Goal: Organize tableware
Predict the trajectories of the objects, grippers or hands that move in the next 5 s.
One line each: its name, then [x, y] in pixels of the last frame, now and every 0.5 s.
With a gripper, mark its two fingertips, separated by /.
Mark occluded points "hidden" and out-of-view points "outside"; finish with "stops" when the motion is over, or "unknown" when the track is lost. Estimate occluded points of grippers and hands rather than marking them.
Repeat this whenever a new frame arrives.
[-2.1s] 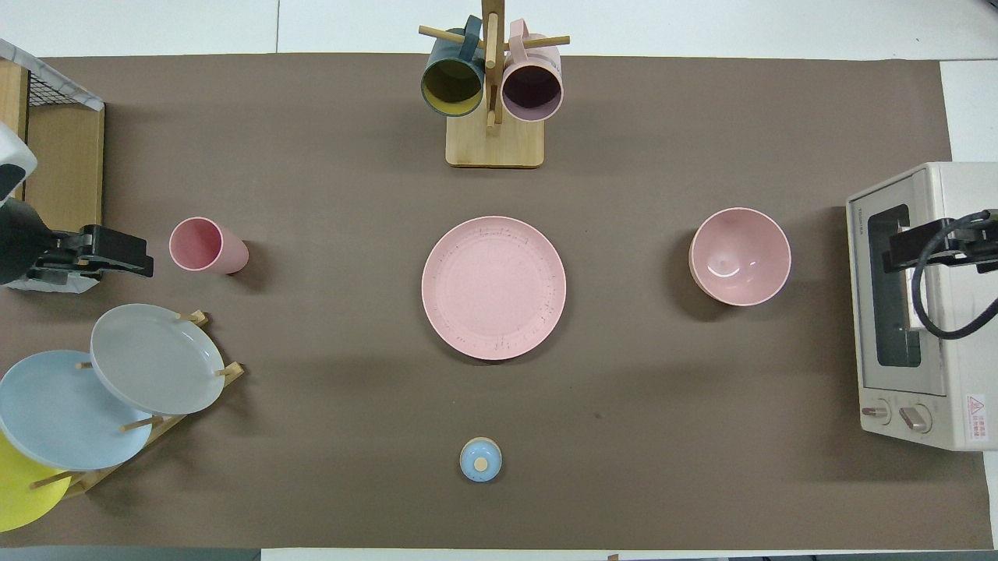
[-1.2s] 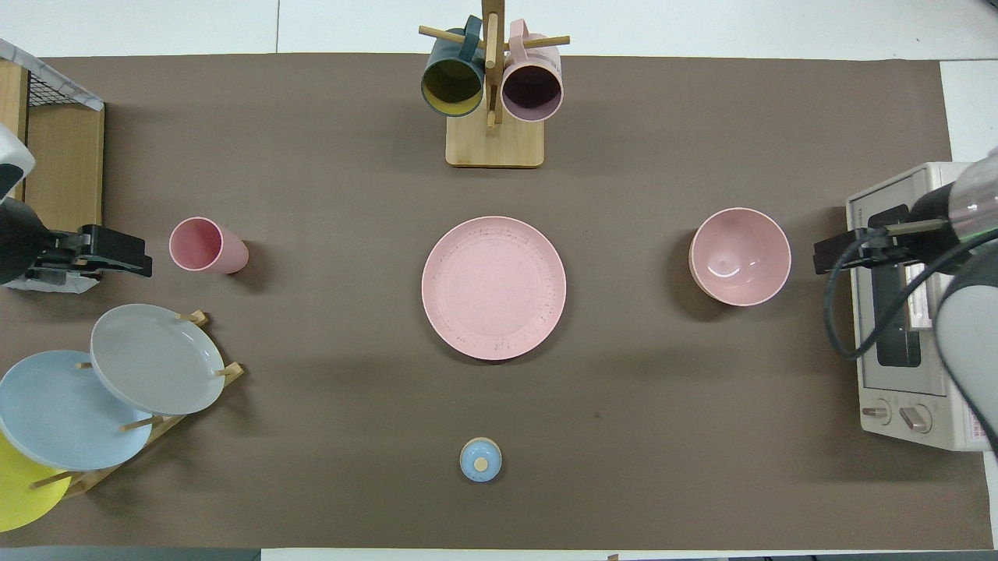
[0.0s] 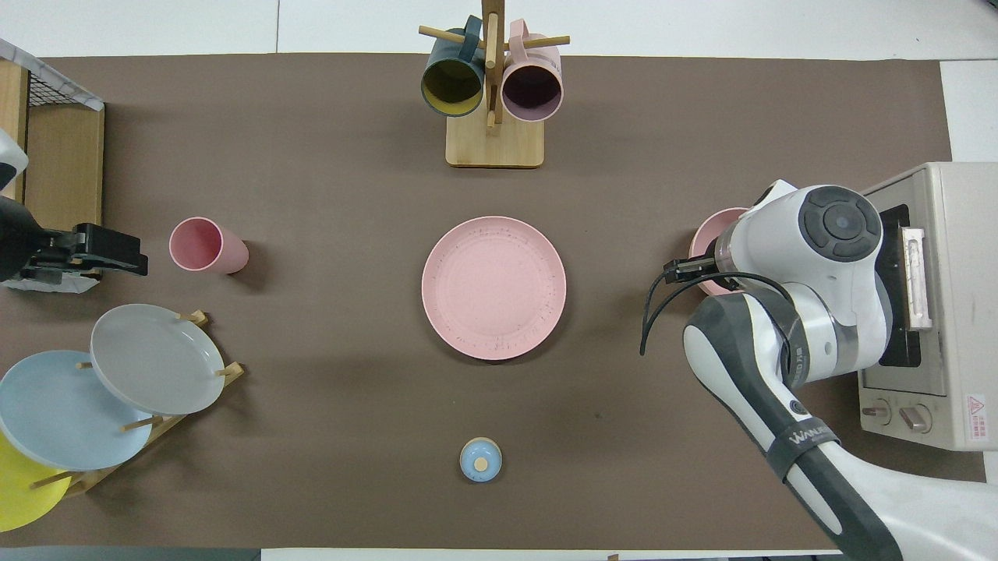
pink bowl: [739, 256] [739, 256] hidden hidden [511, 276] [504, 287] [504, 287] hidden [504, 287] stops
robot's left gripper: [136, 264]/[54, 272] [135, 263]/[53, 272] [135, 258]/[53, 267] [134, 246]/[51, 254] [169, 218]/[95, 226] [220, 209]/[157, 216] [233, 220]/[172, 225] [238, 232]/[178, 234] [246, 232]/[188, 232] [252, 240]/[196, 240] [236, 244]/[220, 244]
robot's right gripper: [723, 270]/[677, 275] [706, 272]/[673, 276] [666, 268]/[664, 269] [526, 269]/[523, 269] [457, 285]/[454, 285] [454, 286]/[451, 286] [460, 289]/[453, 289] [548, 232]/[503, 229] [774, 208]/[699, 208] [884, 226]/[796, 225] [955, 248]/[867, 245]

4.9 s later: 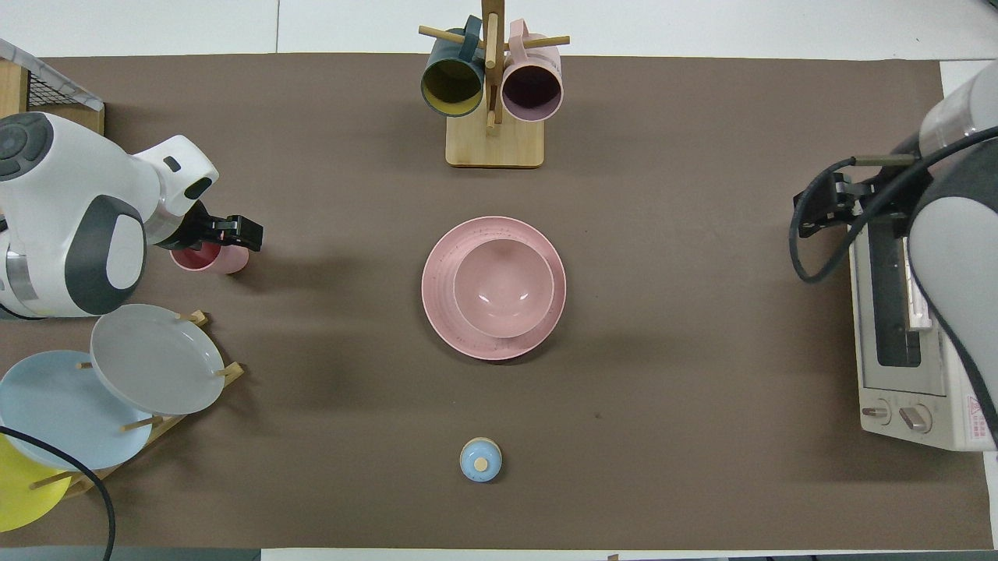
pink cup: [207, 246] [210, 245] [263, 231] [293, 223] hidden hidden hidden hidden [504, 282] stops
robot's left gripper: [243, 243]/[212, 243] [223, 239]/[220, 239] [280, 210]/[277, 211] [471, 257]/[467, 259] [521, 269]/[517, 270] [520, 271]/[517, 272] [520, 272]/[518, 273] [536, 264]/[499, 279] [471, 222]/[407, 252] [210, 213]/[126, 233] [152, 282]/[68, 295]
robot's right gripper: [946, 253]/[858, 249] [971, 250]/[882, 252] [976, 256]/[889, 261] [992, 263]/[904, 267] stops

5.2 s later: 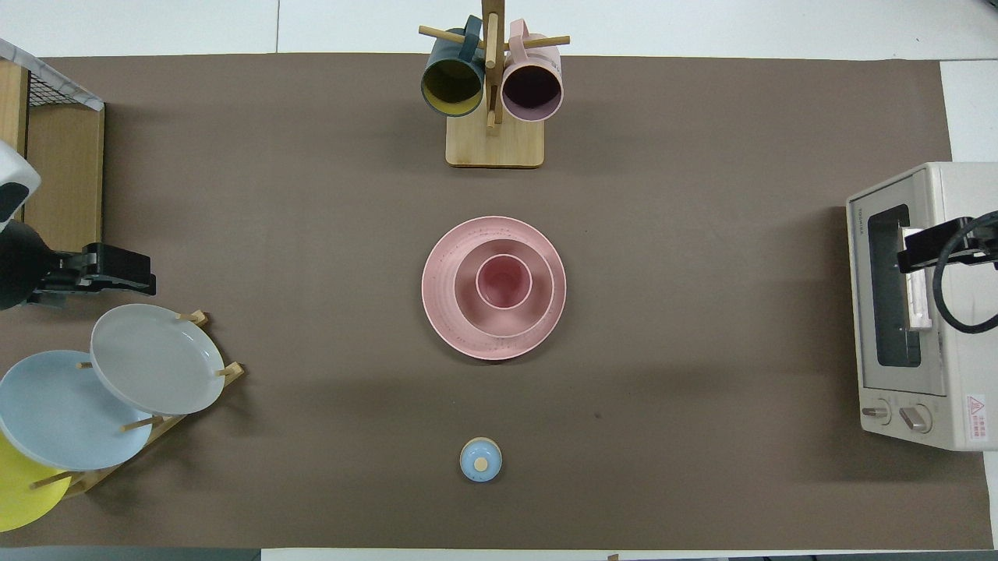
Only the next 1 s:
robot's left gripper: [144, 283]/[58, 296] [113, 291]/[18, 304] [137, 283]/[46, 294]

